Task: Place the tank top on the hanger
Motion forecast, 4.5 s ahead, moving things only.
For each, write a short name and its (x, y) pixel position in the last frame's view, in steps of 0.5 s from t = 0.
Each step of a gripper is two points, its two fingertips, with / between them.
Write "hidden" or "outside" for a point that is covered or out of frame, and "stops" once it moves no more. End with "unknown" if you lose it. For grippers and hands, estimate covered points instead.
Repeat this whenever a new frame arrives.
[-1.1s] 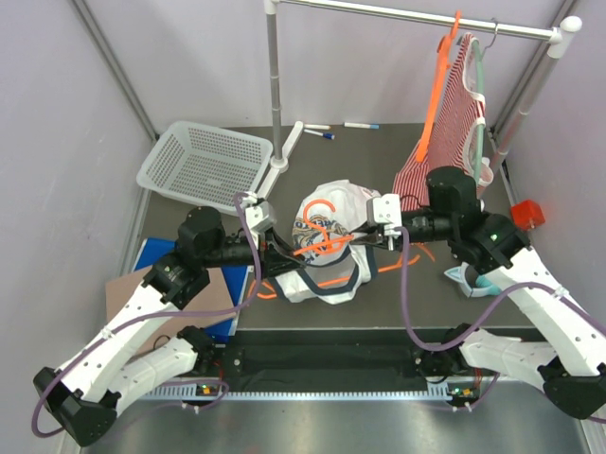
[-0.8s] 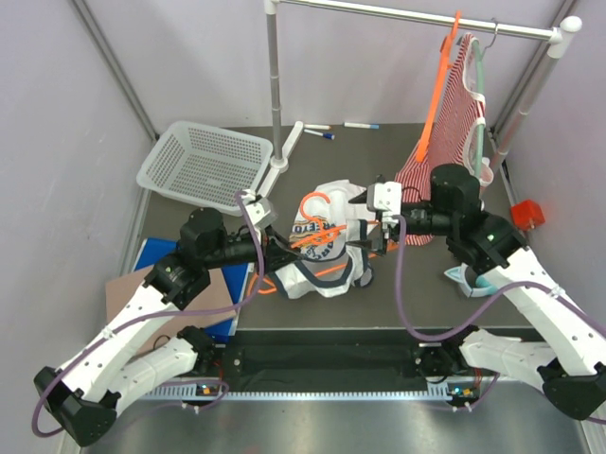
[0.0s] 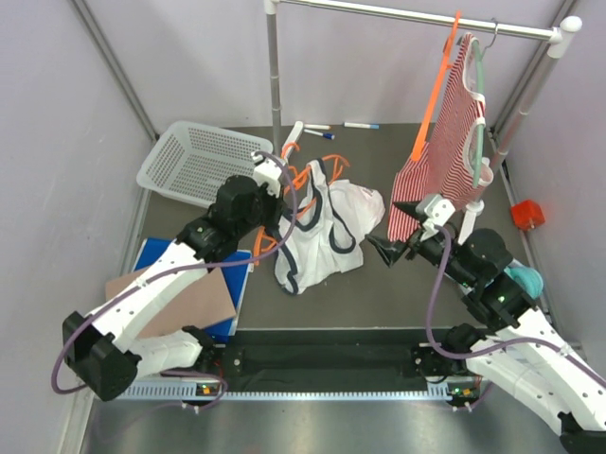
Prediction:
white tank top with navy trim: (325, 228) (331, 188) (335, 148) (330, 124) (324, 124) stops
orange plastic hanger: (299, 193) (315, 133) (322, 82) (308, 50) (309, 53) (311, 55) (305, 60) stops
robot's left gripper: (282, 202)/(285, 203) (296, 139)/(300, 141) (305, 88)/(309, 90) (284, 53)/(288, 54) (291, 59)/(294, 60) (294, 60)/(298, 62) (270, 74)/(302, 84) (209, 149)/(246, 155) (204, 217)/(237, 213) (201, 220)/(234, 215)
robot's right gripper: (367, 232)/(393, 202) (370, 231)/(398, 203) (368, 230)/(397, 202) (365, 229)/(393, 201) (366, 229)/(394, 201) (366, 229)/(394, 201) (362, 231)/(390, 203) (361, 228)/(389, 203) (372, 217)/(402, 199) (373, 217)/(402, 199)

